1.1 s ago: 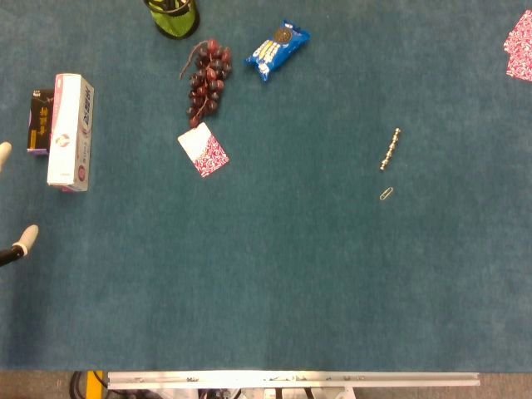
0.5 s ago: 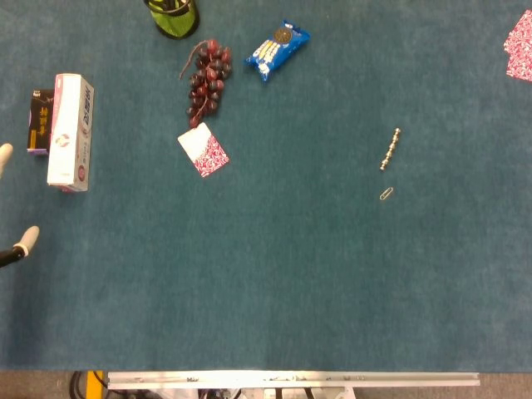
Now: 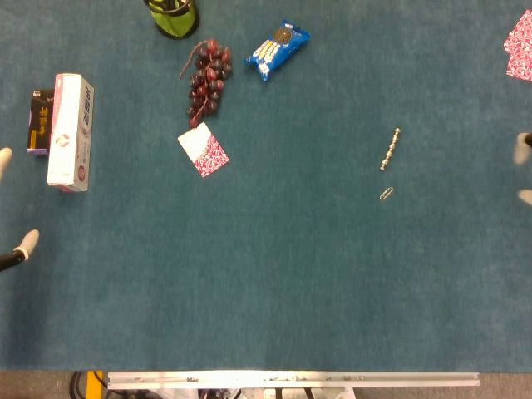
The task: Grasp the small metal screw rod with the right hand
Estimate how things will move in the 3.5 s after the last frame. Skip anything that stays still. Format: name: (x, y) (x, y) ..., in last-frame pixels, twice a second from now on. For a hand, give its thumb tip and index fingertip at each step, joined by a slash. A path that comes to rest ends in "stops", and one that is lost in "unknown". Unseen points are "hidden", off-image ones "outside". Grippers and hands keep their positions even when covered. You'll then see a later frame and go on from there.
small metal screw rod: (390, 149) (390, 149) (390, 149) (390, 149) (390, 149) (389, 149) (391, 148) (388, 138)
left robot hand: (35, 233)/(8, 150) (33, 233)/(5, 152) (32, 232)/(3, 150) (27, 233)/(1, 151) (22, 234)/(0, 152) stops
right robot hand: (520, 195)/(520, 160) (453, 172)/(444, 148) (416, 166)/(406, 149) (402, 168)/(392, 153) (392, 169)/(383, 155) (387, 167)/(379, 156) (388, 165)/(383, 157) (386, 159)/(381, 150)

